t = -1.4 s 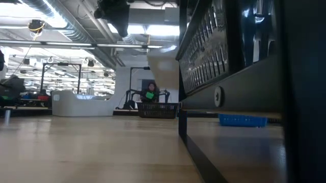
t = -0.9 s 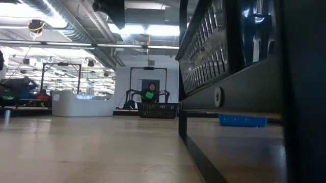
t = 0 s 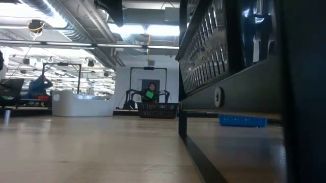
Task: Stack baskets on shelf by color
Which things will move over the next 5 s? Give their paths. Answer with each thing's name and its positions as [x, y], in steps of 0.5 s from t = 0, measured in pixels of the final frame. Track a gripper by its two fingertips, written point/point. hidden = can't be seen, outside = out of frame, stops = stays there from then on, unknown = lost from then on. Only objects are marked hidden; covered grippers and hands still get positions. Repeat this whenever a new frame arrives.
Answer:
robot's left gripper: [122, 26]/[123, 25] [123, 25]/[124, 24] [148, 2]/[148, 0] outside outside outside outside outside/[188, 2] [187, 6]/[184, 10] [183, 15]/[180, 19] [184, 14]/[181, 17]
robot's right gripper: outside outside outside [301, 21]/[301, 21] [270, 27]/[270, 27] [259, 28]/[259, 28] [252, 24]/[252, 24] [246, 22]/[246, 22] [246, 22]/[246, 22] [246, 23]/[246, 23] [243, 30]/[243, 30]

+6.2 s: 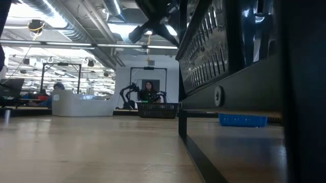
white plastic basket: hidden hidden hidden hidden [186, 75] [176, 74] [172, 72] [171, 71] [171, 69] [171, 68] [172, 67]
robot's left gripper: [184, 41]/[180, 44] [185, 53]/[182, 56] [183, 56]/[183, 56] [176, 57]/[176, 57] [157, 60]/[157, 60] [154, 56]/[154, 56] [153, 54]/[153, 54] [153, 52]/[153, 52] stops
robot's right gripper: [238, 31]/[238, 31] [235, 31]/[235, 31] [236, 33]/[238, 33] [229, 18]/[235, 19] [227, 7]/[232, 8] [231, 10]/[233, 10] [230, 9]/[231, 10] outside [205, 6]/[204, 11] [196, 32]/[196, 35] [193, 39]/[194, 40]

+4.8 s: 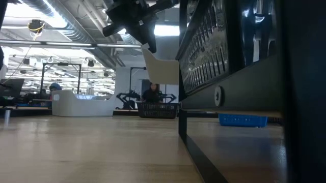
white plastic basket: [172, 68] [174, 66] [176, 62] [178, 58] [178, 57] [181, 56] [180, 56] [178, 55] [178, 55] [180, 53] [183, 49]
robot's left gripper: [155, 51]/[155, 51] [157, 50]/[157, 50] [160, 49]/[160, 49] [162, 48]/[162, 48] [162, 47]/[162, 47] [165, 46]/[165, 46] [164, 46]/[164, 46] [166, 44]/[161, 47] [167, 44]/[161, 48] [171, 43]/[165, 46] [168, 27]/[162, 31]
robot's right gripper: [195, 38]/[195, 40] [191, 47]/[192, 48] [191, 47]/[191, 47] [191, 47]/[191, 47] [191, 47]/[191, 47] [191, 47]/[191, 47] [191, 47]/[191, 47] [191, 47]/[191, 47] [191, 47]/[191, 47] [193, 49]/[193, 49] [196, 50]/[196, 50]

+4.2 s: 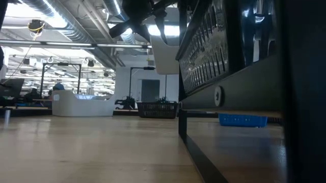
white plastic basket: [178, 55] [181, 51] [183, 49] hidden hidden hidden hidden hidden hidden hidden hidden
robot's left gripper: [167, 44]/[162, 48] [171, 38]/[165, 42] [165, 16]/[159, 21] outside outside outside outside outside outside stops
robot's right gripper: [191, 47]/[191, 47] [194, 49]/[194, 49] [196, 50]/[196, 50] [217, 26]/[217, 26] outside outside outside outside outside outside outside

